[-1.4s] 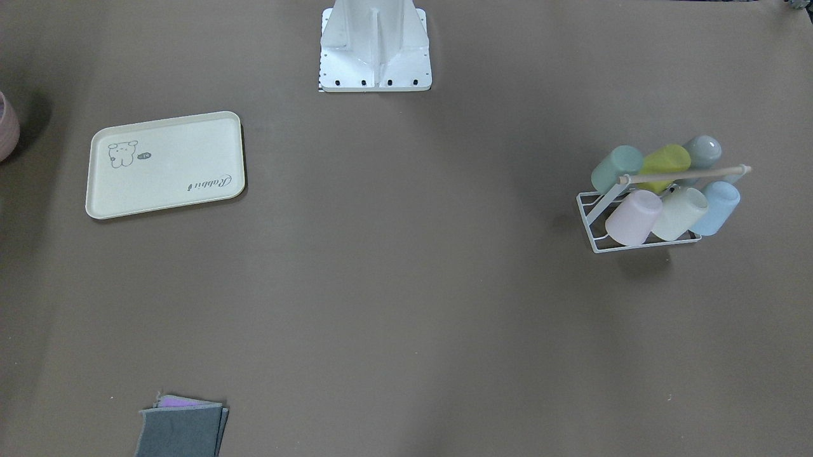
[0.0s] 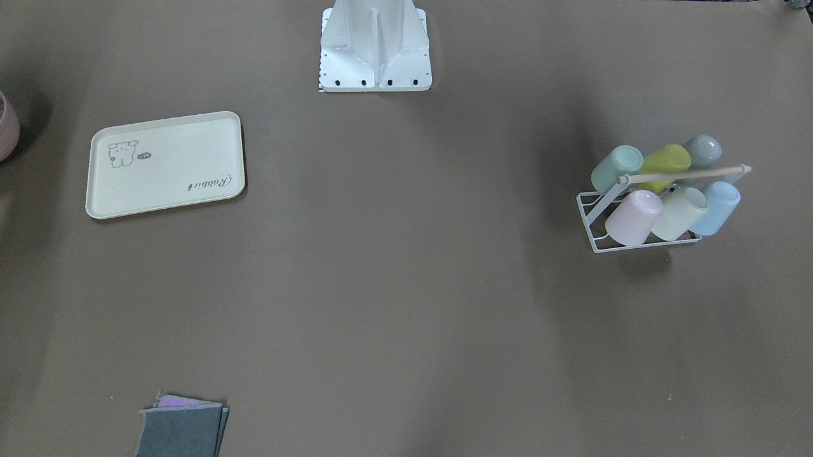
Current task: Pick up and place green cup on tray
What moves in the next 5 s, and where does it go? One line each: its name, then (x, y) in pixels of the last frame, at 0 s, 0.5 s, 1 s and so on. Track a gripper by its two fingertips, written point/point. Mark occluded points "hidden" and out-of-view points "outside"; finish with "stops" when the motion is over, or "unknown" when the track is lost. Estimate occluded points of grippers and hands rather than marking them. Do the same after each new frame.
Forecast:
robot's left gripper: outside outside outside (799, 134)/(754, 136) (729, 123)/(687, 125) (691, 107)/(649, 106) (669, 111)/(626, 108) (620, 116)/(576, 108) (574, 117)/(530, 102) (571, 132)/(528, 110) (579, 148)/(542, 122)
robot's right gripper: outside outside outside (28, 169)/outside (65, 167)/(14, 167) (92, 168)/(43, 172) (93, 176)/(53, 181) (99, 180)/(67, 184) (104, 182)/(78, 185) (101, 181)/(83, 183) (99, 180)/(83, 182)

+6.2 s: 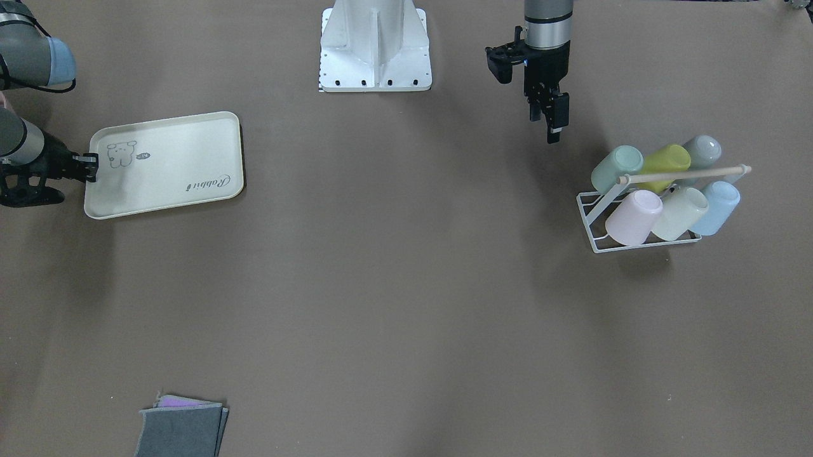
cream rabbit tray: (165, 165) (164, 168) (163, 169) (162, 169) (162, 169) (162, 168) (162, 167) (194, 175) (240, 188) (297, 186) (354, 183)
robot's left gripper: (553, 138)/(538, 118) (574, 123)/(568, 104) (571, 122)/(578, 100) (571, 133)/(588, 108) (586, 148)/(607, 119) (586, 163)/(610, 133) (595, 169)/(620, 137) (604, 168)/(629, 136) (599, 173)/(625, 141) stops
robot's right gripper: (95, 182)/(88, 183) (93, 182)/(90, 182) (93, 182)/(90, 182) (95, 179)/(92, 179) (88, 173)/(85, 174) (82, 170)/(80, 171) (81, 168)/(79, 168) (111, 182)/(109, 182) (167, 198)/(165, 199) (229, 200)/(227, 200) (279, 197)/(276, 197)

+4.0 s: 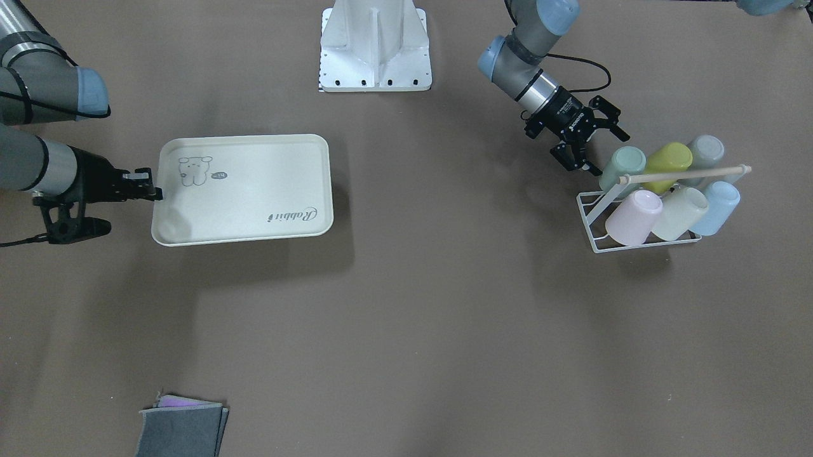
cream rabbit tray: (243, 189) (300, 186) (357, 183) (384, 183) (395, 186) (398, 193) (402, 201) stops
robot's left gripper: (599, 174)/(624, 141) (593, 173)/(621, 140) (597, 172)/(626, 139) (598, 176)/(626, 144) (601, 178)/(629, 147) (603, 180)/(631, 149) (600, 183)/(628, 153) (603, 183)/(629, 157) (610, 181)/(636, 155) (610, 185)/(636, 158) (604, 186)/(630, 159)
robot's right gripper: (171, 199)/(168, 200) (232, 199)/(230, 200) (282, 196)/(279, 197) (313, 190)/(310, 190) (323, 193)/(321, 193) (330, 195)/(328, 195) (332, 196)/(330, 197) (340, 199)/(315, 203) (325, 212)/(282, 218) (274, 219)/(230, 230) (198, 207)/(154, 224)

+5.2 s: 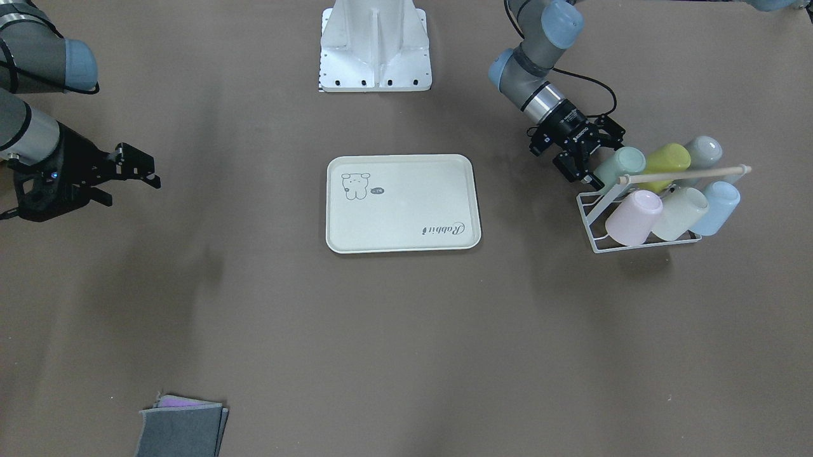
green cup: (619, 169) (619, 169) (619, 169) (619, 171) (620, 173) (619, 172) (617, 171) (617, 170) (622, 165) (627, 161) (630, 154)
robot's left gripper: (603, 187)/(630, 160) (603, 190)/(632, 163) (603, 191)/(633, 164) (606, 193)/(636, 166) (606, 199)/(636, 174) (606, 199)/(632, 176) (607, 198)/(631, 177) (607, 196)/(631, 175) (610, 194)/(634, 173) (617, 188)/(641, 167) (621, 180)/(645, 158)
robot's right gripper: (172, 194)/(128, 211) (126, 176)/(80, 194) (57, 182)/(3, 198) outside outside outside outside outside outside stops

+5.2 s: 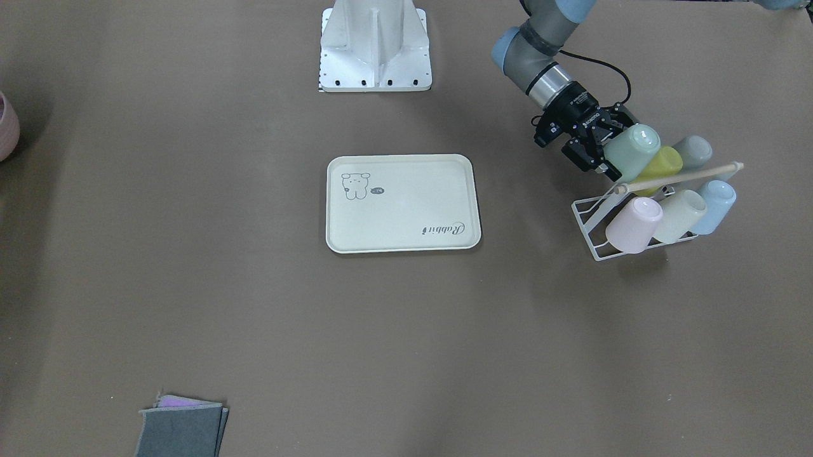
green cup: (631, 151) (630, 144) (629, 137) (572, 154) (514, 172) (484, 177) (467, 177) (450, 177) (441, 187) (432, 197) (424, 203)
robot's left gripper: (622, 177)/(646, 155) (627, 166)/(652, 143) (609, 167)/(630, 149) (543, 193)/(550, 186) (504, 191)/(492, 189) (493, 208)/(467, 200) (478, 206)/(447, 194) (459, 200)/(426, 184) (450, 212)/(417, 196) (442, 222)/(410, 206) (435, 223)/(403, 208)

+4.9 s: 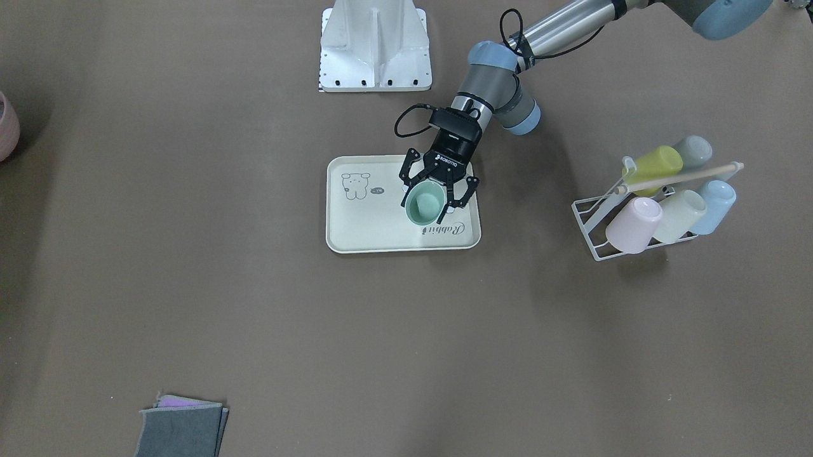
robot's left gripper: (436, 224)/(404, 209) (430, 218)/(398, 201) (427, 214)/(396, 197) (431, 219)/(400, 203) (432, 221)/(400, 204) (432, 220)/(399, 202) (432, 219)/(397, 201) (433, 218)/(395, 198) (430, 210)/(390, 187) (432, 207)/(392, 181) (450, 226)/(406, 197)

